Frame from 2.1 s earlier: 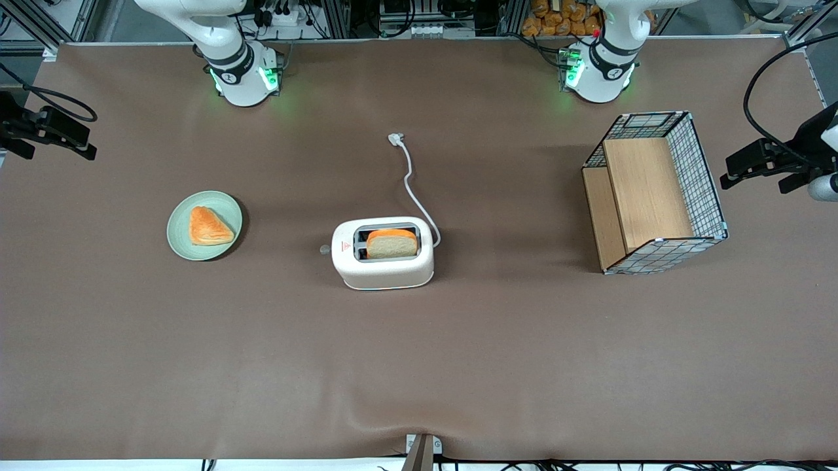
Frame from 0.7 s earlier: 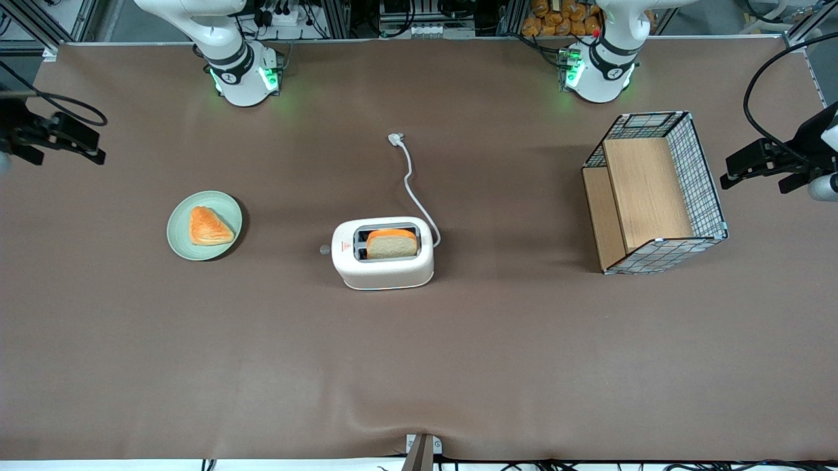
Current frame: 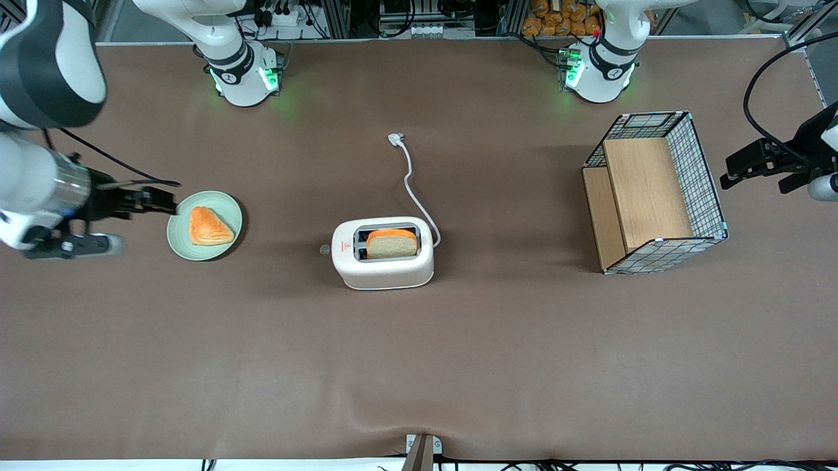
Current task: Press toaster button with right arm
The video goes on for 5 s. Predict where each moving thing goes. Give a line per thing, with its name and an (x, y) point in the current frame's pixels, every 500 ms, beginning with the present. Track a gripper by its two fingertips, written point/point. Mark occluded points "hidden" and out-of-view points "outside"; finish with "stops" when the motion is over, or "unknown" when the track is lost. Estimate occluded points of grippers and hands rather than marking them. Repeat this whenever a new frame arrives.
gripper: (131, 214)/(175, 209) (229, 218)/(240, 217) (275, 233)/(275, 233) (299, 247)/(299, 247) (313, 245)/(314, 245) (318, 246)/(318, 246) (323, 250)/(323, 250) (325, 254)/(325, 254) stops

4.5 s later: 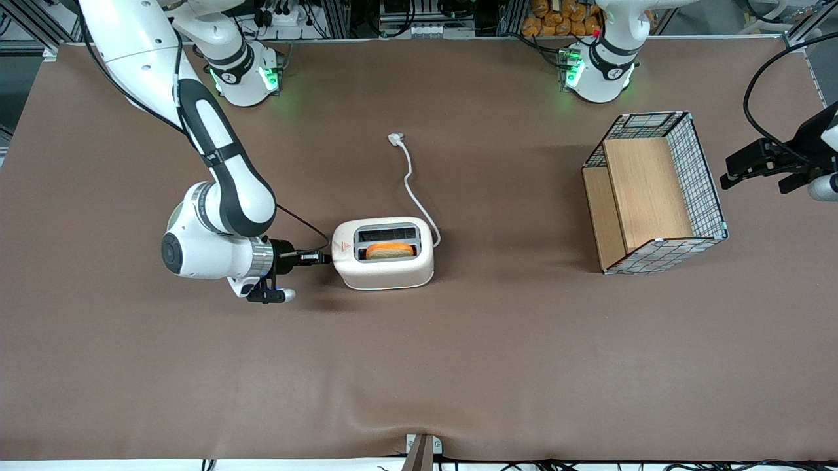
gripper: (328, 259)/(328, 259) (328, 259)/(328, 259) (328, 259)/(328, 259) (317, 258)/(324, 258) (275, 269)/(301, 267) (214, 283)/(248, 276) (148, 260)/(187, 251) (56, 187)/(111, 183) (60, 164)/(115, 163) (67, 157)/(123, 156) (58, 158)/(114, 158)

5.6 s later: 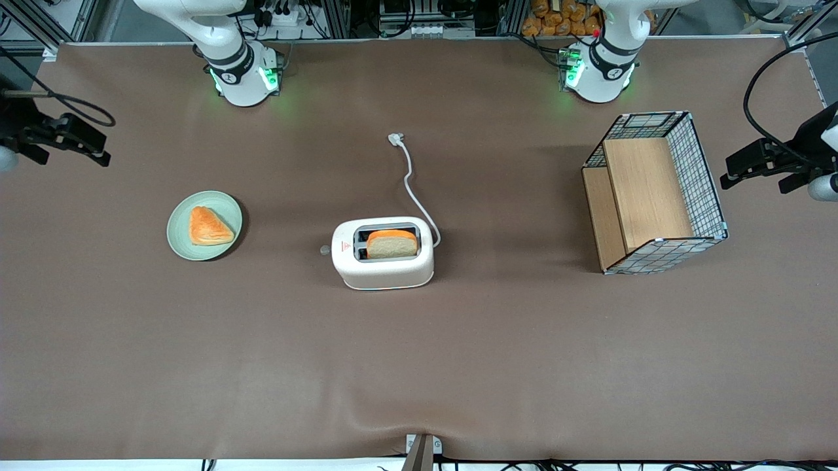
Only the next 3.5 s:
gripper: (50, 160)/(106, 162) (30, 165)/(85, 170) (27, 166)/(82, 171) (32, 165)/(87, 169) stops

